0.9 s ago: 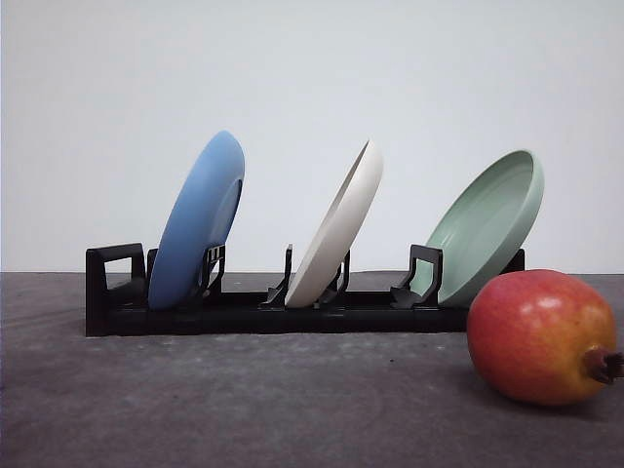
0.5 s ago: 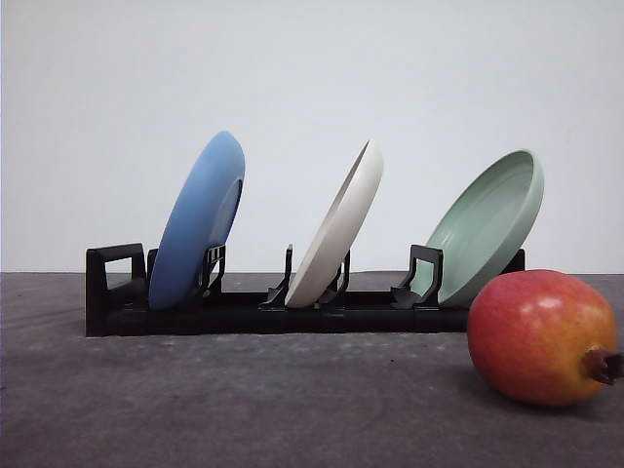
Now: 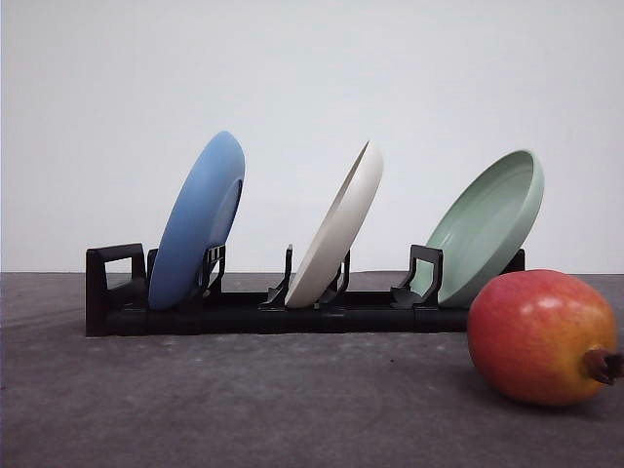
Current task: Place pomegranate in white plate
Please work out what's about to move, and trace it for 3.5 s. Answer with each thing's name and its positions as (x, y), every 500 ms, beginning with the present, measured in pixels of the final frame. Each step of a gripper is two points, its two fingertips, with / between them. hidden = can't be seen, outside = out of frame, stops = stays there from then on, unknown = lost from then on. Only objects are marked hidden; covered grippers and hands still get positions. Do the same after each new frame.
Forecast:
white plate: (336, 226) (336, 226) (336, 226) (336, 226) (336, 226) (335, 141) (255, 57) (219, 314)
robot's left gripper: outside outside (257, 38)/outside (376, 164)/(423, 139) (397, 190)/(397, 190) (391, 95)/(391, 95) outside (285, 324)/(285, 324)

